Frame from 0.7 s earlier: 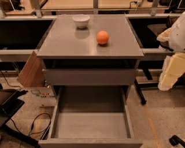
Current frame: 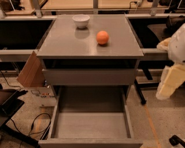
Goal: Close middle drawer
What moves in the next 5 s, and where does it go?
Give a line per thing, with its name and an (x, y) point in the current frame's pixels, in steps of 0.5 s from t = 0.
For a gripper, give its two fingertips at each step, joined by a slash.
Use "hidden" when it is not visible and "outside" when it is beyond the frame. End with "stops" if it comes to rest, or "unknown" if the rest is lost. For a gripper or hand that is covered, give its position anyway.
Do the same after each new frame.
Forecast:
gray middle drawer: (91, 116) (91, 116) (91, 116) (91, 116) (91, 116) (91, 116) (91, 116) (91, 116) (91, 116) (91, 113) (91, 106)
robot gripper: (158, 47)/(160, 97) (157, 70)/(155, 125) (149, 93)/(147, 141) (141, 110)/(138, 147) (137, 115)/(134, 147) outside outside outside outside (108, 144)/(108, 144) (107, 131)/(107, 132)

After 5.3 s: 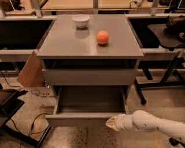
gray middle drawer: (91, 101) (91, 100) (91, 97) (91, 91) (91, 86) stops
robot gripper: (106, 123)/(106, 125) (106, 122)/(106, 124) (105, 117)/(105, 118) (105, 111)/(105, 113) (105, 107)/(105, 109) (105, 101)/(105, 102) (105, 99)/(105, 100) (106, 101)/(106, 103) (108, 109)/(108, 111) (117, 125)/(118, 128) (129, 138)/(129, 141)

